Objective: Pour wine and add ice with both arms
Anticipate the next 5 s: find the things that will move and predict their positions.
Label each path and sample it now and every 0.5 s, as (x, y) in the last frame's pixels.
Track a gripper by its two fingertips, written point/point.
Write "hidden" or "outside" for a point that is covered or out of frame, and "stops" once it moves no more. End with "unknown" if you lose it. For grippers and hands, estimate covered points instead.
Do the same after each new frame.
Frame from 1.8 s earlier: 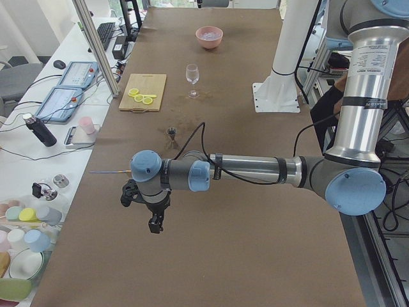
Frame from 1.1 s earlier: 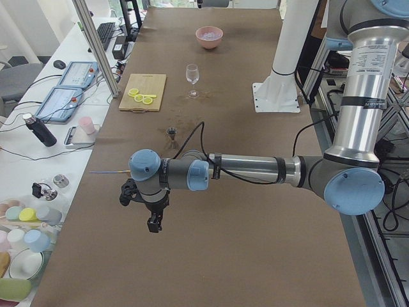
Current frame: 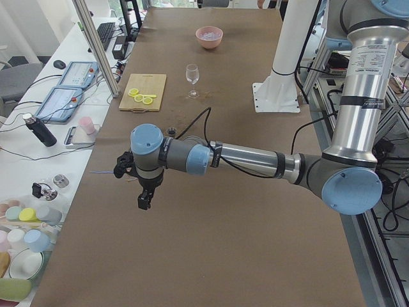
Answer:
robot's left gripper: (148, 207)/(158, 186) (152, 164)/(159, 145) (179, 128)/(180, 111) (191, 115)/(189, 100) (198, 121)/(194, 108) (199, 133)/(194, 120) (195, 140)/(191, 127) (191, 141)/(187, 129) (183, 147)/(179, 135) (179, 144)/(175, 133) (177, 145)/(172, 133)

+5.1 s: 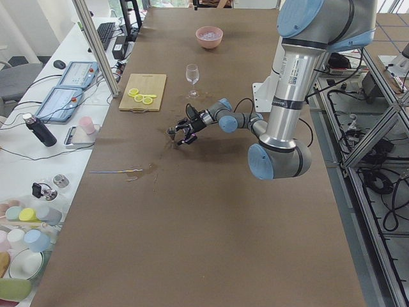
steel jigger: (173, 138) (173, 138) (173, 138) (171, 136) (170, 134) (168, 132) (167, 117) (167, 103) (167, 97) (169, 95) (173, 91)
robot's left gripper: (177, 145)/(172, 134) (175, 147)/(170, 136) (172, 146)/(168, 136) (170, 147)/(166, 138) (168, 145)/(166, 141) (165, 139)/(164, 137) (162, 119)/(161, 116) (162, 111)/(161, 108) (162, 103)/(162, 100) (165, 98)/(165, 95) (166, 99)/(166, 96)

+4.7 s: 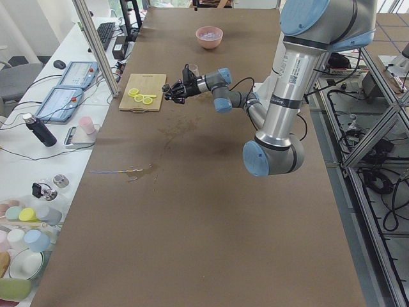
steel jigger: (170, 94) (175, 90) (180, 85) (185, 77) (191, 68) (196, 64) (200, 61) (203, 59) (205, 58) stops
robot's left gripper: (165, 99)/(165, 96) (166, 99)/(166, 96) (172, 92)/(172, 89) (182, 80)/(183, 77) (185, 70)/(187, 68) (193, 67)/(194, 65) (196, 65)/(197, 63) (198, 64)/(200, 62) (201, 65)/(203, 63) stops

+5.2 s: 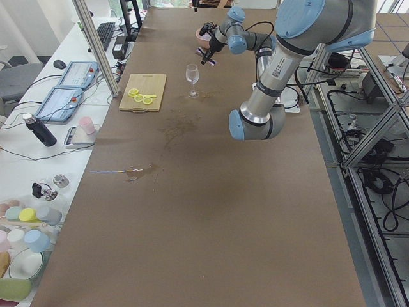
steel jigger: (206, 57) (203, 58) (203, 55) (202, 53) (201, 51) (199, 49) (199, 49) (198, 50) (194, 52) (184, 60) (173, 69)
robot's left gripper: (202, 65)/(204, 63) (199, 65)/(201, 64) (201, 63)/(202, 61) (202, 61)/(204, 59) (199, 60)/(201, 59) (197, 58)/(199, 57) (197, 57)/(199, 56) (197, 59)/(199, 58) (192, 59)/(194, 57) (181, 64)/(182, 62) (170, 75)/(170, 73)

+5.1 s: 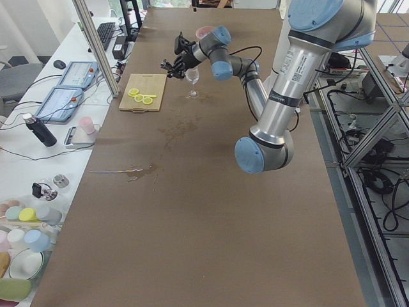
steel jigger: (171, 70) (171, 83) (171, 95) (171, 106) (169, 112) (170, 115) (171, 118) (172, 120) (172, 122) stops
robot's left gripper: (168, 78)/(168, 75) (166, 97)/(166, 94) (168, 107)/(167, 104) (165, 114)/(164, 111) (162, 118)/(161, 115) (163, 123)/(162, 120) (165, 123)/(164, 121) (166, 126)/(165, 123) (167, 128)/(166, 125) stops

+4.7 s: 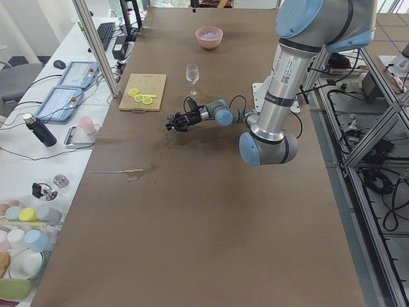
robot's left gripper: (167, 129)/(166, 127) (168, 131)/(167, 127) (169, 131)/(167, 127) (171, 133)/(167, 123) (173, 132)/(168, 121) (174, 128)/(170, 117) (177, 119)/(172, 109) (179, 106)/(176, 98) (175, 109)/(175, 101) (169, 127)/(174, 118) (151, 140)/(159, 127)
robot's right gripper: (195, 12)/(197, 8) (195, 13)/(197, 8) (195, 12)/(197, 8) (195, 12)/(197, 8) (195, 12)/(197, 8) (195, 12)/(197, 8) (195, 12)/(197, 8) (193, 12)/(195, 7) (192, 11)/(194, 7) (194, 13)/(195, 9) (201, 20)/(201, 15)

